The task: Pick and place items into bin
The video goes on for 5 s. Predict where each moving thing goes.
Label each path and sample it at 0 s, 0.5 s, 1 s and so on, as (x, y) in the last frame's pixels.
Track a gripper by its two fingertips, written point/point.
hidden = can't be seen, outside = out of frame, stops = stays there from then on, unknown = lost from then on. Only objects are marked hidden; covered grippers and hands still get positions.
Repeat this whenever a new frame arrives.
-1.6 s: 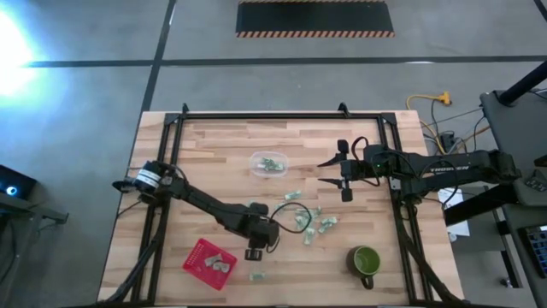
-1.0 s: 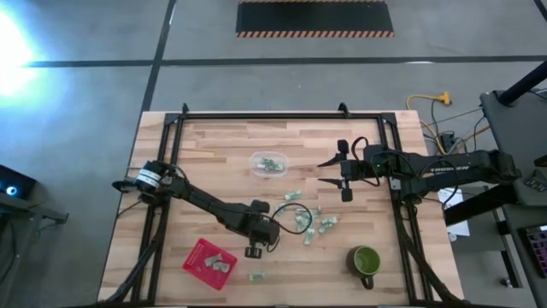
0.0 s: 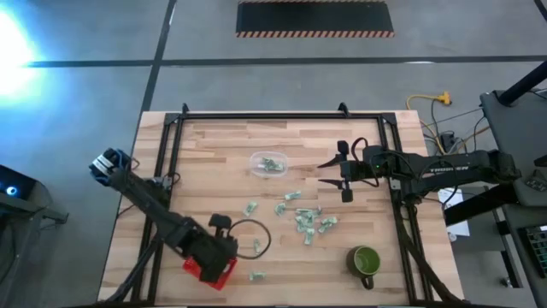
robot's left gripper: (231, 253)/(231, 253) (220, 256)/(220, 257) (222, 250)/(222, 258) (252, 239)/(250, 247) (254, 235)/(251, 242) (258, 240)/(255, 246) (261, 240)/(257, 247) (261, 239)/(259, 246) (261, 241)/(259, 248) (260, 239)/(259, 244) (259, 241)/(259, 241)

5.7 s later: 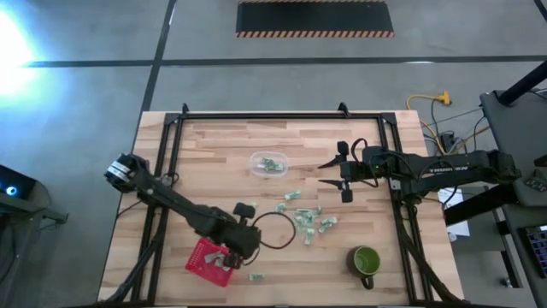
green wrapped candy: (292, 196) (292, 196) (292, 196) (292, 196) (292, 196) (292, 196) (292, 196) (292, 195) (289, 187) (283, 171) (278, 163)
robot's left gripper: (251, 239)/(251, 239) (230, 258)/(230, 258) (222, 256)/(222, 257) (219, 251)/(219, 258) (228, 215)/(229, 221) (230, 199)/(232, 205) stops
robot's right gripper: (318, 180)/(318, 169) (318, 180)/(318, 169) (319, 180)/(318, 169) (321, 194)/(318, 184) (303, 200)/(300, 190) (291, 201)/(288, 192) (292, 201)/(289, 192) (293, 198)/(291, 192) (290, 192)/(290, 192) (280, 170)/(280, 170) (277, 163)/(277, 163)

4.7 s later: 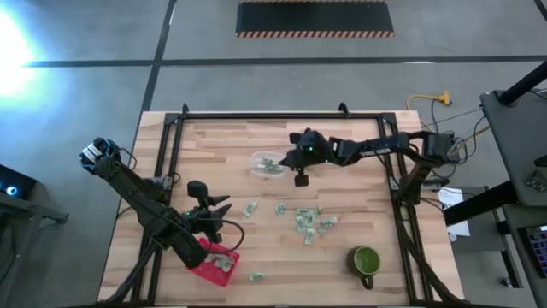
green wrapped candy: (280, 209) (280, 209) (280, 209) (280, 209) (280, 209) (280, 209) (281, 208) (281, 206) (277, 190) (275, 173) (274, 165)
robot's right gripper: (279, 164)/(279, 164) (274, 163)/(274, 163) (273, 162)/(273, 156) (283, 196)/(280, 189) (283, 210)/(280, 204) (281, 210)/(277, 203) (283, 211)/(279, 204) (281, 208)/(280, 206) (277, 191)/(277, 190) (275, 163)/(274, 162) (275, 164)/(275, 157)

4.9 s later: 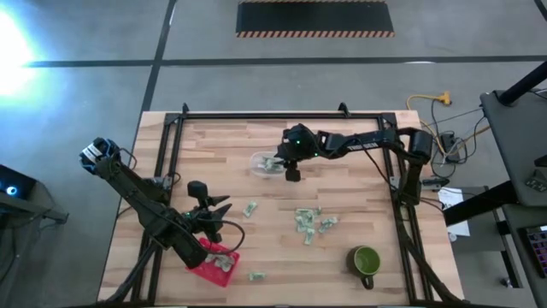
robot's left gripper: (229, 196)/(231, 202) (235, 196)/(237, 202) (246, 198)/(248, 204) (254, 199)/(256, 208) (252, 200)/(254, 211) (250, 198)/(254, 208) (248, 204)/(253, 213) (248, 204)/(251, 210) (248, 207)/(248, 207) (239, 203)/(239, 203) (228, 225)/(228, 225)
robot's right gripper: (275, 163)/(275, 158) (283, 165)/(282, 155) (305, 166)/(305, 156) (325, 166)/(325, 155) stops

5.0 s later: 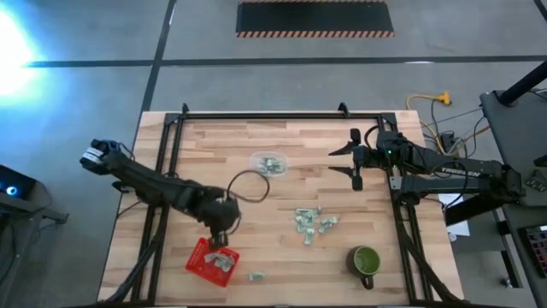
green wrapped candy: (315, 212) (315, 212) (315, 212) (315, 212) (315, 212) (315, 212) (316, 212) (316, 212) (316, 211) (303, 194) (291, 177)
robot's left gripper: (228, 225)/(228, 225) (226, 256)/(226, 256) (223, 262)/(223, 262) (222, 256)/(221, 262) (233, 220)/(232, 225) (236, 203)/(237, 208) (235, 198)/(236, 203) stops
robot's right gripper: (328, 167)/(328, 156) (328, 167)/(328, 156) (328, 168)/(328, 157) (330, 182)/(327, 171) (325, 200)/(321, 191) (322, 209)/(319, 202) (321, 214)/(318, 207) (320, 213)/(318, 206) (319, 213)/(317, 208) (316, 209)/(316, 208) (293, 178)/(292, 178)

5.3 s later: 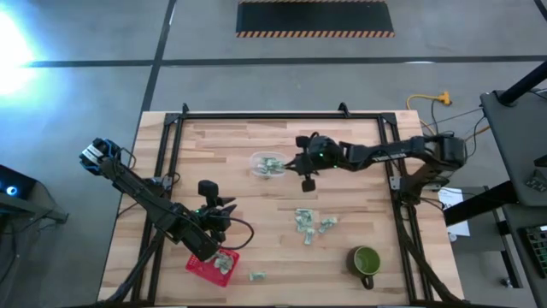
robot's right gripper: (285, 167)/(285, 167) (275, 165)/(275, 164) (276, 165)/(275, 161) (287, 176)/(286, 170) (307, 202)/(305, 197) (308, 216)/(306, 210) (308, 220)/(305, 214) (308, 219)/(305, 214) (306, 220)/(304, 215) (305, 217)/(305, 217) (298, 208)/(298, 208)

